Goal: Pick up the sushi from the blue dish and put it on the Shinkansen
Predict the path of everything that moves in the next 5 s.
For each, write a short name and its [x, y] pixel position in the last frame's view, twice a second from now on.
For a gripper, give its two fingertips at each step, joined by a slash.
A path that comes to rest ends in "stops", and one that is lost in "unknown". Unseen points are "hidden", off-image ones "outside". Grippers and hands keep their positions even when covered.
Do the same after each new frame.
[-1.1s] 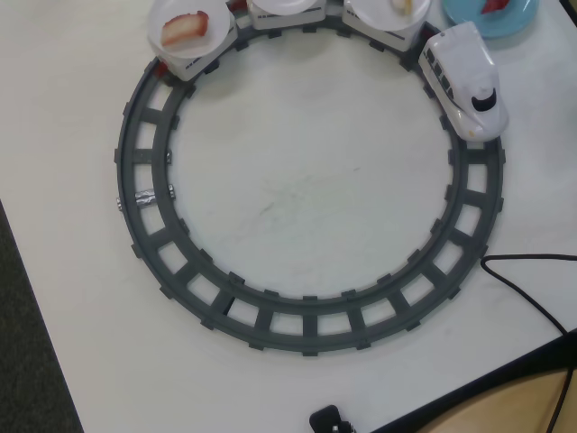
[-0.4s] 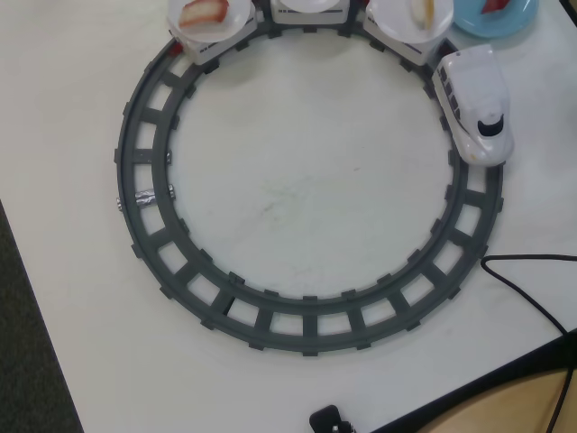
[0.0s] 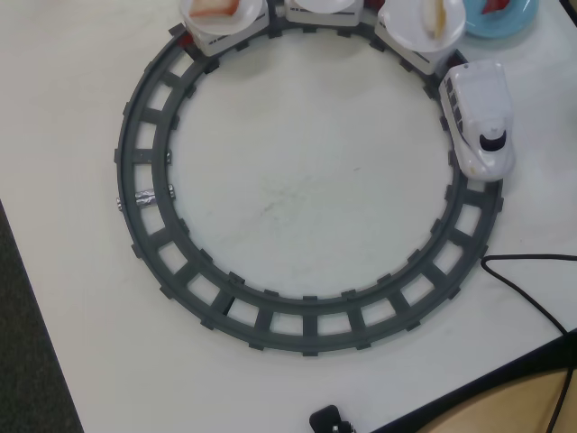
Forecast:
red tuna sushi: [496, 2] [496, 2] [496, 2] [496, 2] [510, 0] hidden hidden [450, 29] [457, 34] [468, 46] [479, 58]
white toy Shinkansen train with plates: [365, 44] [376, 49] [389, 57] [400, 66] [409, 75] [418, 86] [425, 97] [431, 109] [436, 121] [439, 133] [442, 145]
yellow-topped sushi: [435, 16] [448, 28] [461, 43] [471, 58] [480, 73] [487, 91] [492, 108] [495, 127] [497, 146] [495, 164] [494, 182]
pink and white sushi: [215, 5] [230, 1] [251, 0] hidden hidden hidden hidden hidden hidden hidden [390, 0]
white robot gripper: outside outside outside [487, 0]/[507, 8] outside outside [470, 5]/[488, 10] [440, 28]/[461, 32] [451, 46]/[475, 48] [483, 126]/[510, 107] [516, 207]/[545, 167]

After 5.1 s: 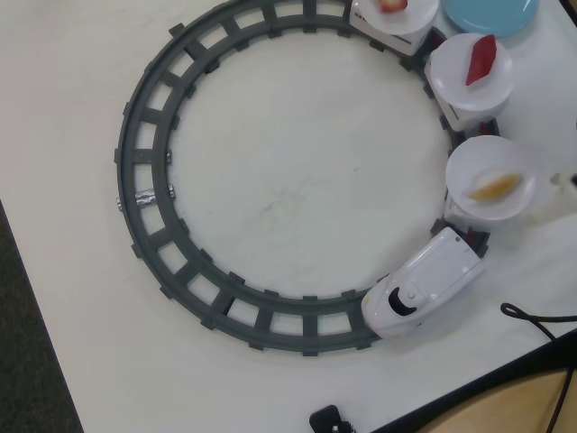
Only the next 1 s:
red tuna sushi: [481, 60] [489, 77] [497, 95]
white toy Shinkansen train with plates: [443, 147] [444, 161] [445, 175]
yellow-topped sushi: [494, 186] [487, 203] [481, 221]
pink and white sushi: [390, 0] [404, 5] [417, 11]

